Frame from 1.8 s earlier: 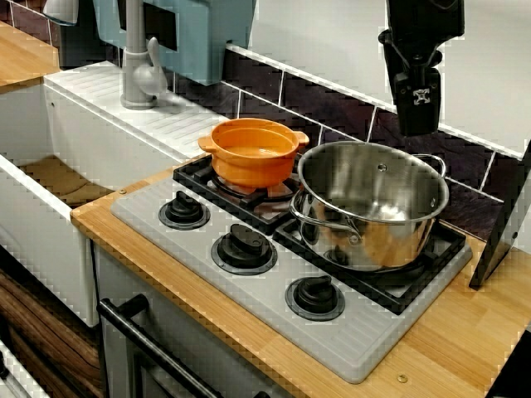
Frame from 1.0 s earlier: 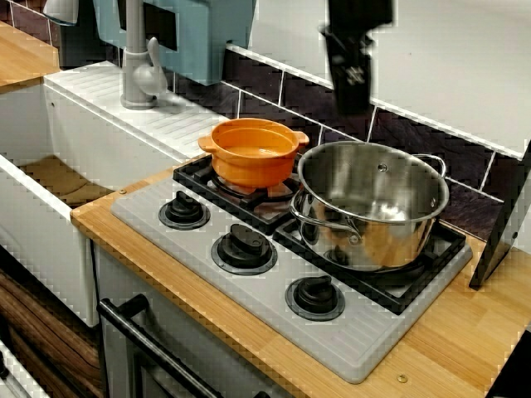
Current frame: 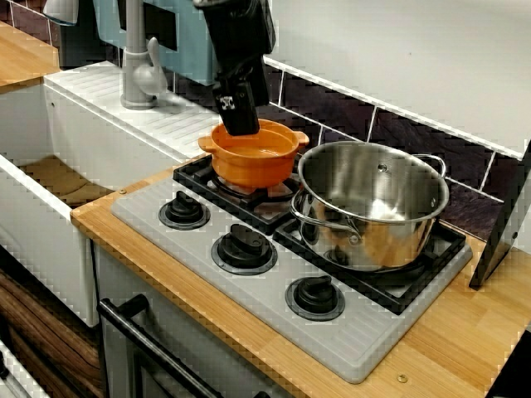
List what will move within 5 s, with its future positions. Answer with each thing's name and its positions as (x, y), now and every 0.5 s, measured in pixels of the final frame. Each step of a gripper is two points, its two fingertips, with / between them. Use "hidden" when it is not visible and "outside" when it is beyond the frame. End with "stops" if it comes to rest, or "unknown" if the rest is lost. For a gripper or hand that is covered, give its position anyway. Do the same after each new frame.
orange pot: (254, 152) (254, 147) (256, 145) (259, 147) (259, 147) (259, 147) (255, 148) (248, 140) (250, 95) (273, 39) hidden
black robot gripper: (244, 133)/(258, 104) (241, 150)/(254, 122) (239, 159)/(252, 130) (239, 153)/(251, 125) (240, 160)/(251, 131) (237, 177)/(248, 146) (237, 178)/(244, 156) (242, 164)/(246, 150) (248, 109)/(251, 99) (271, 54)/(273, 44) outside

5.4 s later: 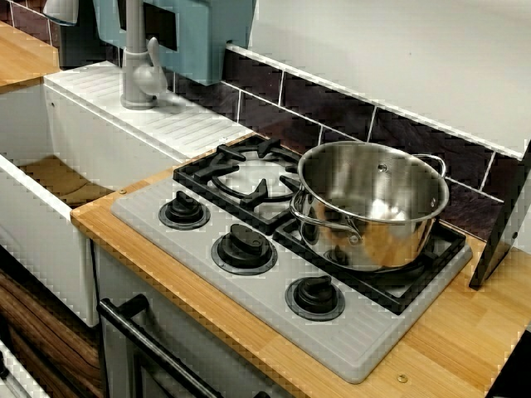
orange pot: hidden (320, 2) (343, 6) (360, 12) (337, 30) (317, 46) (335, 46) (354, 42) (353, 48) (356, 56) (347, 49)
black robot gripper: outside outside (321, 20)/(326, 11) (329, 41)/(335, 33) (307, 72)/(313, 64) (290, 91)/(296, 83) (308, 94)/(314, 86) (329, 92)/(335, 84) (334, 99)/(339, 90) (334, 106)/(339, 98) (322, 99)/(327, 91)

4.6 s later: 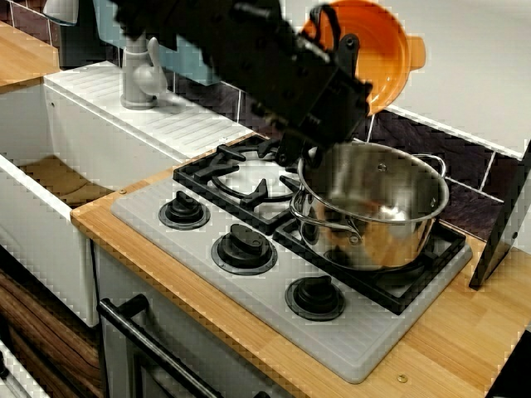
orange pot: (356, 58) (344, 47) (334, 32) (326, 23) (321, 27) (310, 34) (283, 60) (257, 101) (246, 109) (239, 112) (238, 124)
black robot gripper: (334, 108)/(339, 99) (318, 97)/(324, 89) (308, 77)/(314, 69) (300, 62)/(307, 55) (295, 56)/(302, 49) (285, 55)/(292, 48) (260, 80)/(267, 73) (230, 123)/(239, 118) (214, 131)/(224, 125) (202, 127)/(215, 123) (197, 136)/(211, 132)

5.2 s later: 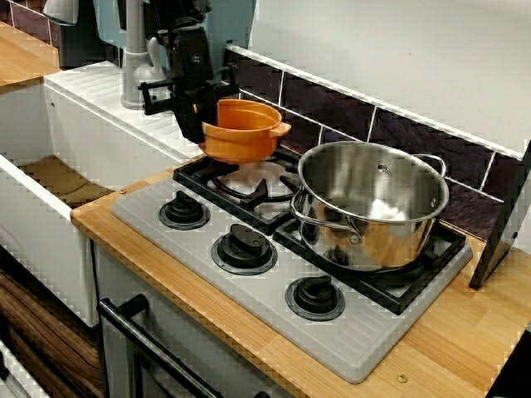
orange pot: (237, 130) (248, 131) (254, 138) (256, 144) (256, 144) (256, 144) (256, 144) (257, 144) (261, 135) (259, 112) (257, 114)
black robot gripper: (195, 142)/(210, 138) (206, 146)/(220, 140) (204, 150)/(233, 139) (199, 153)/(243, 136) (204, 150)/(247, 133) (224, 155)/(266, 135) (227, 172)/(268, 151) (233, 170)/(256, 156) (233, 166)/(246, 159) (224, 130)/(238, 125) (218, 122)/(235, 118)

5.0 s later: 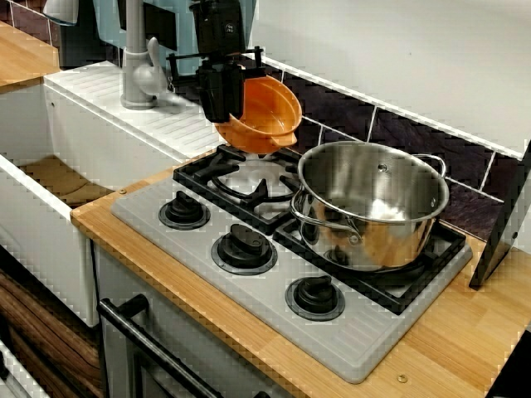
orange pot: (257, 114) (257, 121) (248, 135) (237, 148) stops
black robot gripper: (218, 122)/(235, 118) (217, 124)/(234, 121) (210, 130)/(240, 126) (201, 136)/(246, 131) (199, 142)/(248, 138) (203, 127)/(252, 120) (223, 121)/(269, 110) (253, 128)/(292, 110) (261, 135)/(299, 117) (256, 150)/(295, 132) (251, 156)/(291, 141)

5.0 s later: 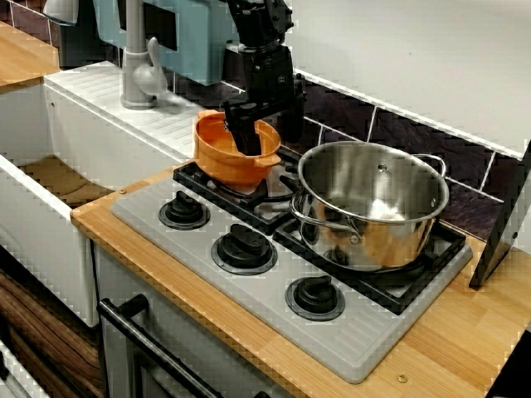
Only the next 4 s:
orange pot: (237, 148) (232, 150) (227, 152) (221, 147) (222, 122) (231, 100) (242, 123) (248, 149) (250, 154)
black robot gripper: (251, 156)/(291, 141) (263, 151)/(280, 145) (259, 145)/(272, 141) (253, 134)/(267, 130) (255, 107)/(270, 103) (264, 85)/(279, 80) (273, 108)/(287, 103) (276, 135)/(292, 129) (264, 138)/(295, 128)

